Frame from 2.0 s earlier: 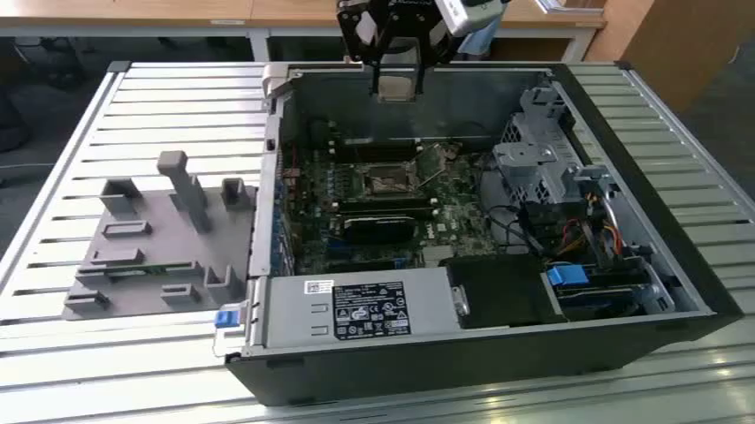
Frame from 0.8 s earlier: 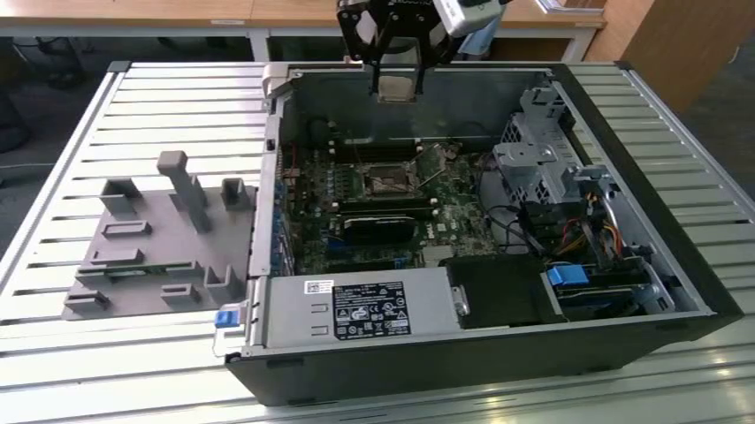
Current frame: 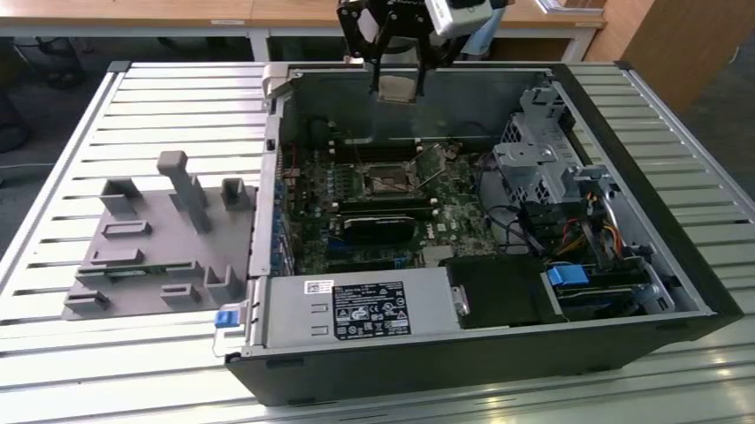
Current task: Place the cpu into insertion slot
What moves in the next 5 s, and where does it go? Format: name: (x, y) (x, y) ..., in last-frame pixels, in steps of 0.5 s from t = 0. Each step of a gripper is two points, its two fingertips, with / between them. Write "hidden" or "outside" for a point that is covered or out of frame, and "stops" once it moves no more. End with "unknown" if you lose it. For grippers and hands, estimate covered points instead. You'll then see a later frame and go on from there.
gripper: (413, 104)/(378, 101) (414, 105)/(379, 100) (415, 106)/(380, 99) (416, 108)/(382, 99) (417, 109)/(384, 99) (417, 111)/(385, 98) (418, 113)/(387, 98) (418, 114)/(389, 98) stops

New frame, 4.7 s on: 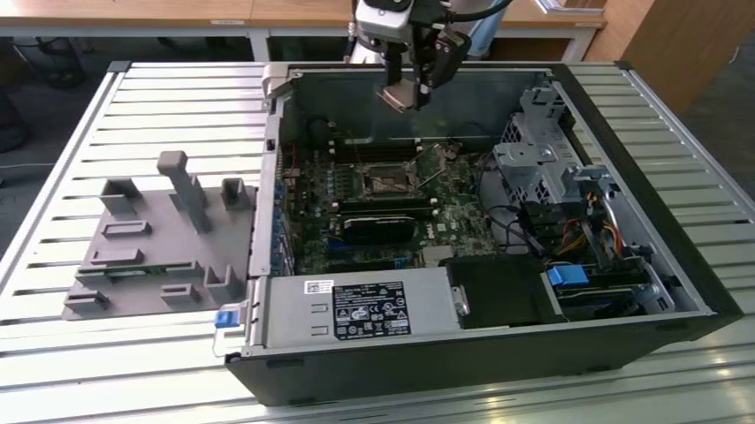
square silver CPU chip: (400, 95) (401, 97) (401, 99) (401, 100) (401, 103) (400, 107) (400, 110) (400, 113) (399, 119) (399, 124) (398, 129)
gripper: (417, 118)/(394, 99) (417, 120)/(396, 100) (416, 122)/(398, 101) (416, 124)/(400, 102) (415, 125)/(402, 103) (413, 128)/(403, 105) (411, 133)/(403, 109) (410, 138)/(403, 114) (408, 142)/(402, 119) (407, 147)/(402, 124) (406, 152)/(401, 129)

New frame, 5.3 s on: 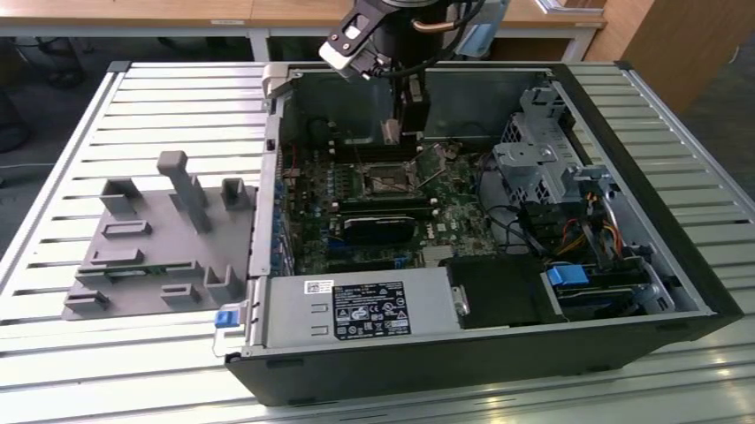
square silver CPU chip: (398, 132) (397, 135) (396, 139) (395, 142) (395, 145) (395, 147) (395, 149) (394, 151) (393, 154) stops
gripper: (406, 155)/(401, 132) (405, 159)/(400, 137) (405, 164)/(400, 141) (404, 166)/(399, 143) (404, 167)/(399, 145) (404, 169)/(399, 147) (403, 172)/(398, 149) (402, 174)/(398, 152) (401, 175)/(397, 153) stops

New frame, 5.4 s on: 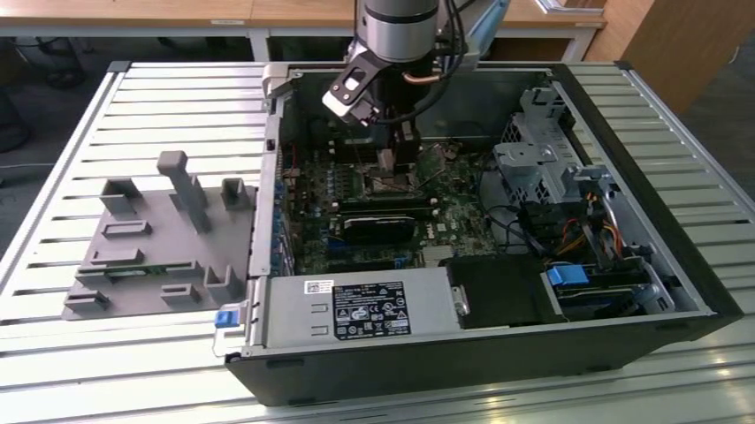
square silver CPU chip: (393, 159) (392, 162) (391, 163) (390, 165) (389, 168) (389, 170) stops
gripper: (400, 181)/(395, 159) (399, 182)/(394, 161) (397, 184)/(392, 163) (396, 186)/(391, 165) (395, 188)/(391, 167) (395, 191)/(390, 170) stops

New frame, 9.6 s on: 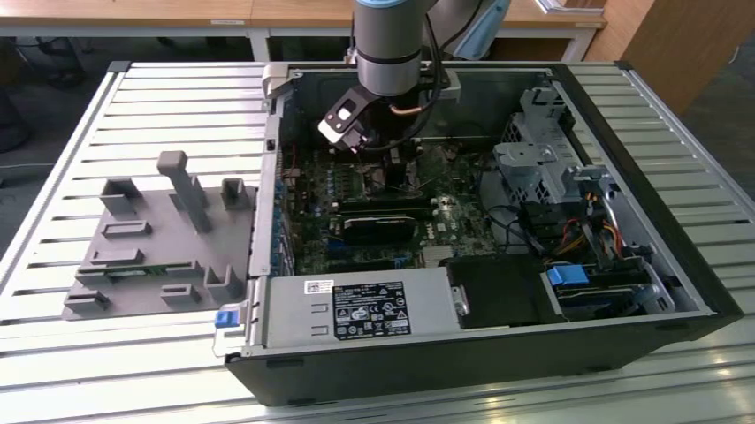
gripper: (392, 198)/(388, 175) (392, 197)/(388, 173) (392, 194)/(388, 173) (391, 190)/(389, 177) (391, 184)/(390, 181) stops

